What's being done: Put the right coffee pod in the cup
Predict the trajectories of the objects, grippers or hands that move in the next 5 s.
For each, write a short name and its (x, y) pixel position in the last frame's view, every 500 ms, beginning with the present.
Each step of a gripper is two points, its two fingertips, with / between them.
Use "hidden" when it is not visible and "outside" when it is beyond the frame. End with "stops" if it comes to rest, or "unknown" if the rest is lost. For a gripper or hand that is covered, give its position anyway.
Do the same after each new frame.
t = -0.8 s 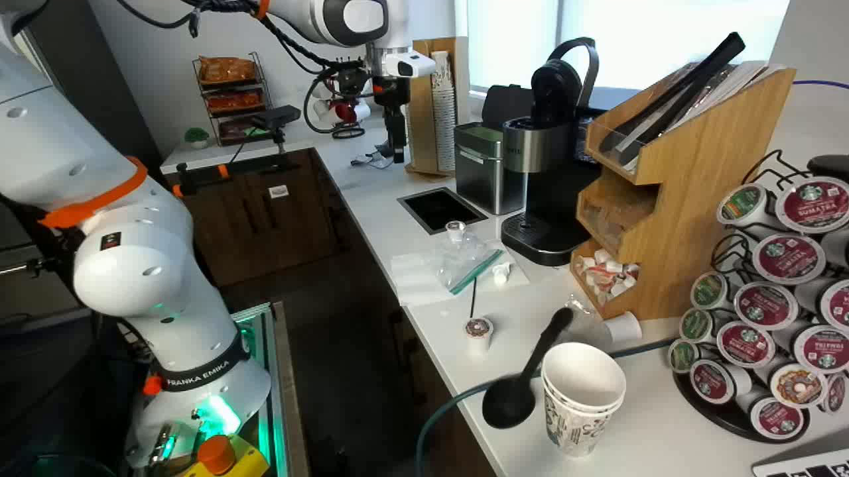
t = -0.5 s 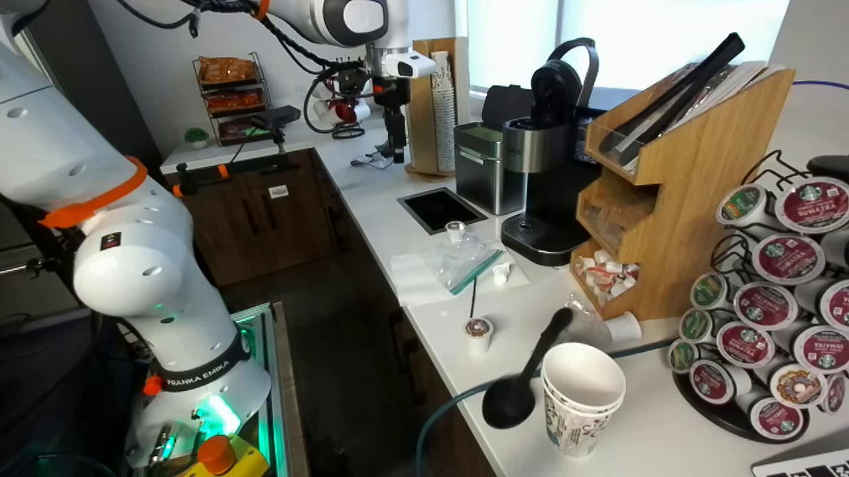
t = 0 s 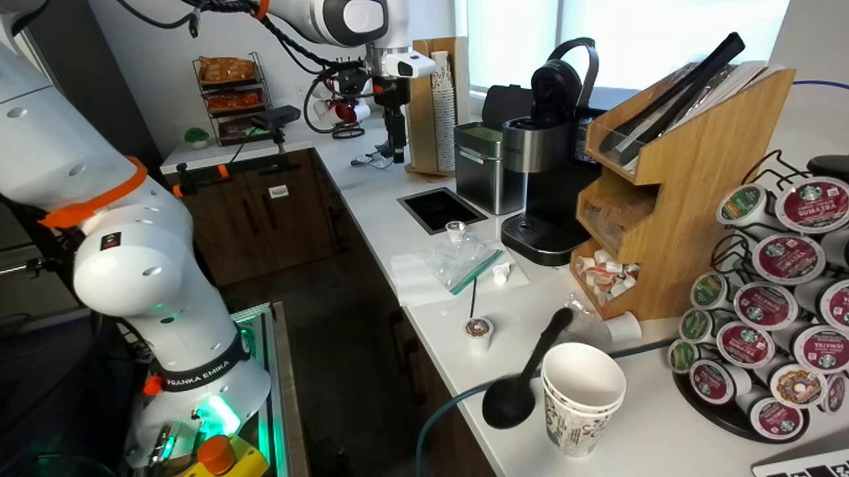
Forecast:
gripper: (400, 163)/(395, 149) (400, 163)/(395, 149) (415, 166)/(408, 152) (432, 195)/(434, 177) (431, 208)/(440, 190) (435, 239)/(452, 218) (455, 284)/(474, 260) (456, 289)/(475, 264) (454, 314)/(477, 285) (463, 328)/(485, 297) (455, 339)/(478, 308)

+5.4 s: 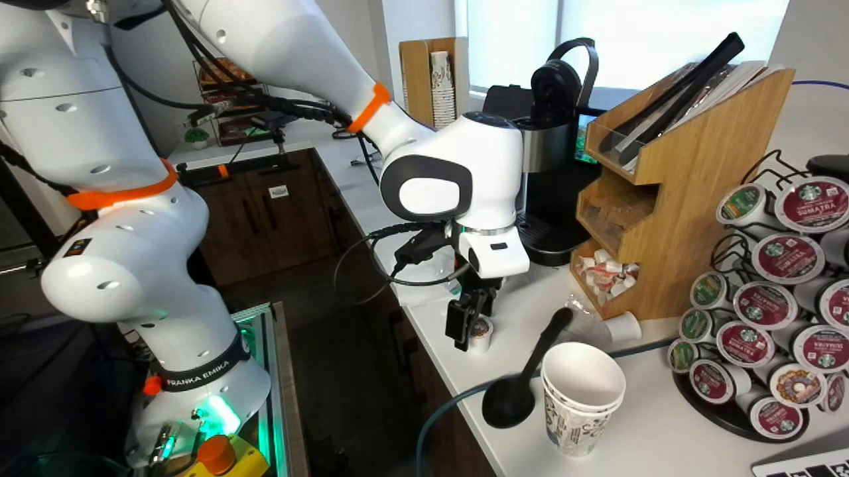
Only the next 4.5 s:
white coffee pod with printed lid: (479, 334) (491, 317) (504, 301) (523, 284) (570, 265) (603, 287) (607, 322) (595, 343) (583, 354) (576, 388)
gripper: (462, 348)/(484, 316) (471, 355)/(486, 330) (478, 345)/(486, 332) (518, 298)/(529, 282) (563, 268)/(582, 250) (588, 311)/(612, 297) (584, 344)/(608, 335) (571, 364)/(597, 357) (559, 372)/(585, 367) (543, 374)/(598, 366)

